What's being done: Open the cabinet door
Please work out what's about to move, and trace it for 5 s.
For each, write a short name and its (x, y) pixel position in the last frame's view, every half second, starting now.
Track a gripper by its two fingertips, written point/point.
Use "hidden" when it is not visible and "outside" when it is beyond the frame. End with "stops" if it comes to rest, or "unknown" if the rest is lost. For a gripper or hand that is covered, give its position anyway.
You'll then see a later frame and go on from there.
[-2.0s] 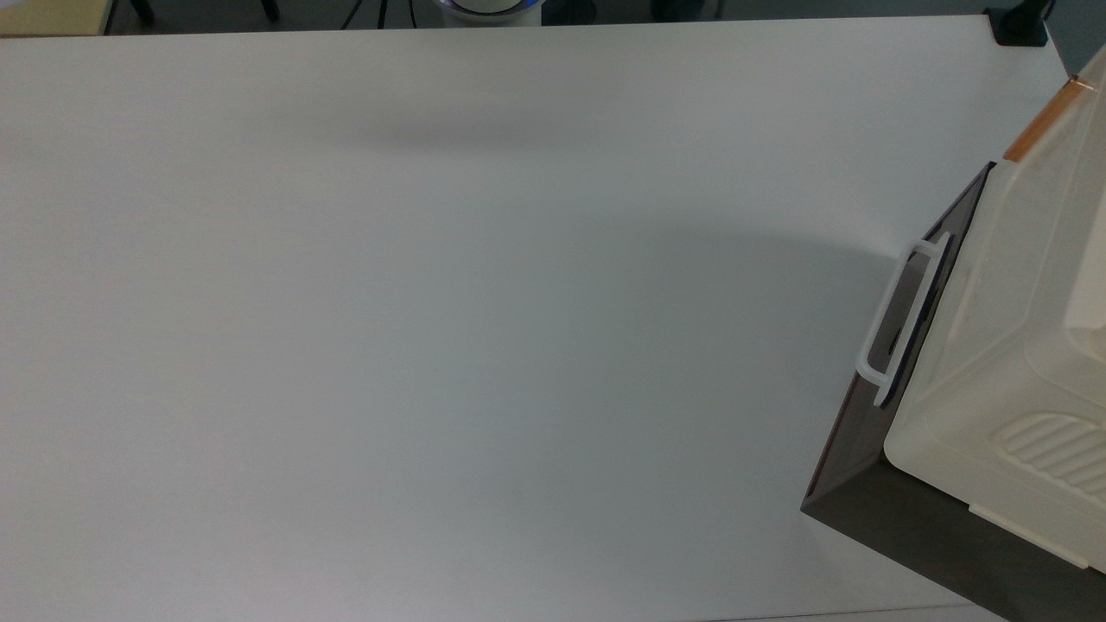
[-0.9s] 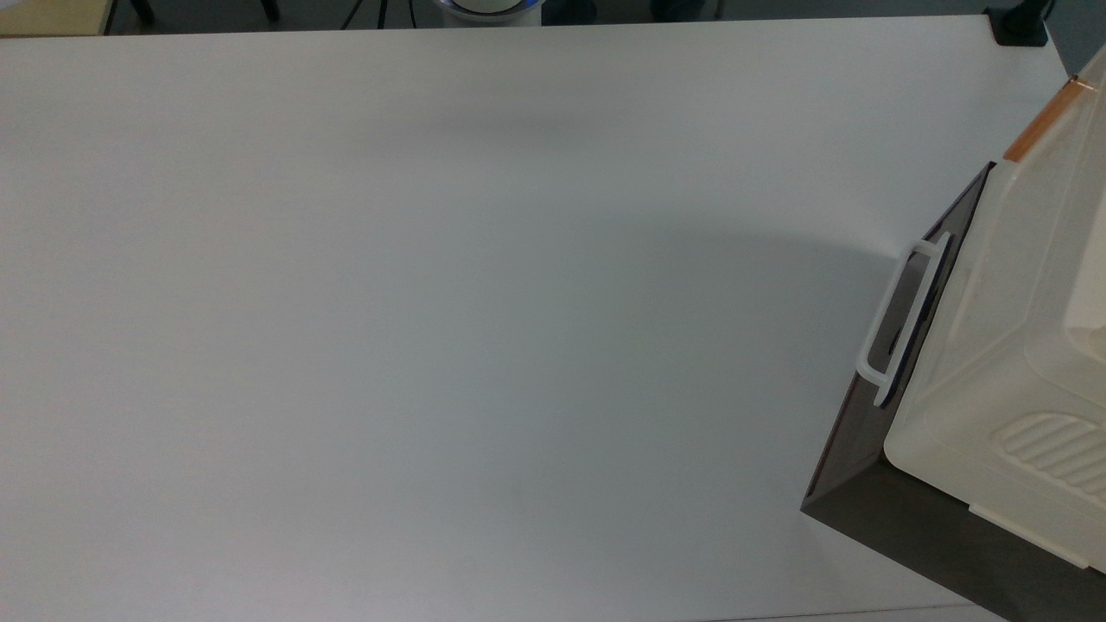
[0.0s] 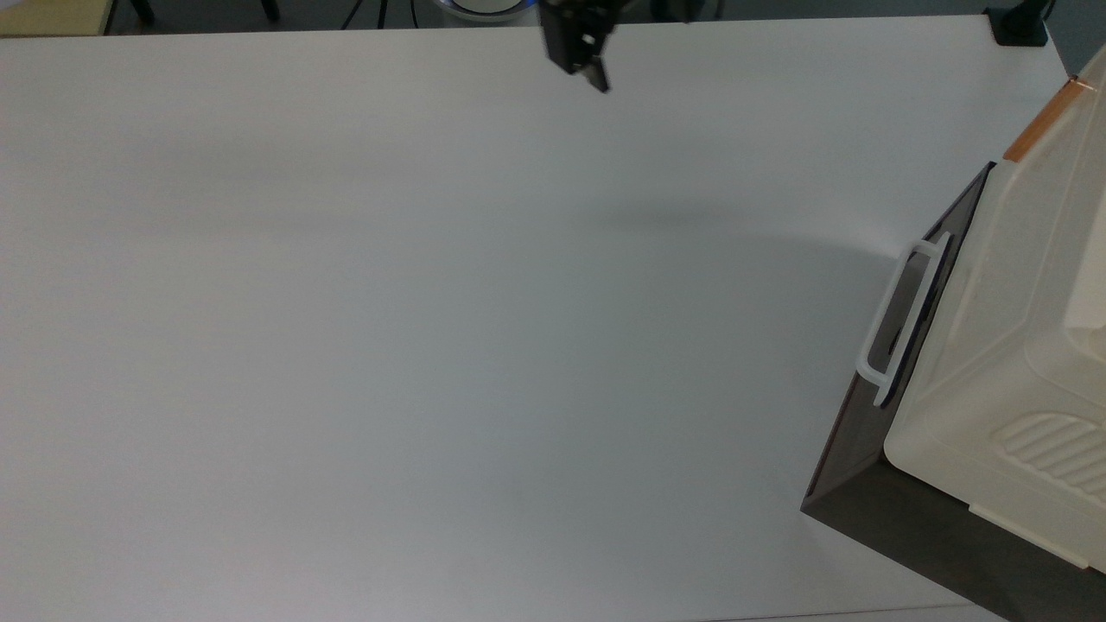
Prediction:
cream cabinet door with copper handle: (1007, 235) (1007, 235) (1007, 235) (1007, 235) (1007, 235) (1007, 235) (1007, 235) (1005, 234) (998, 230) (964, 223) (909, 225)
black robot gripper: (601, 88)/(688, 17) (769, 106)/(834, 35) (901, 102)/(950, 33) (986, 114)/(1025, 55) (1005, 141)/(1039, 91) (1012, 147)/(1034, 114) (1020, 142)/(1030, 124) (1014, 140)/(1025, 122) (993, 132)/(1004, 115) (911, 116)/(930, 96) (774, 96)/(826, 46)

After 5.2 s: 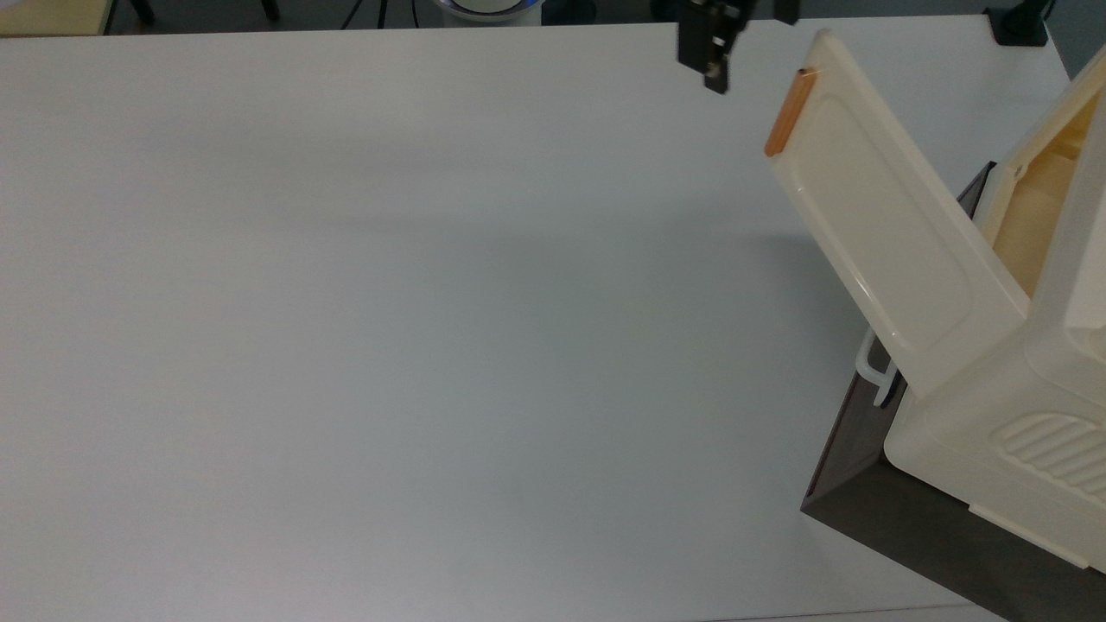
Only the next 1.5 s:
cream cabinet door with copper handle: (887, 228) (857, 244) (841, 252) (840, 254)
black robot gripper: (715, 88)/(786, 21) (593, 40)/(676, 0) outside outside

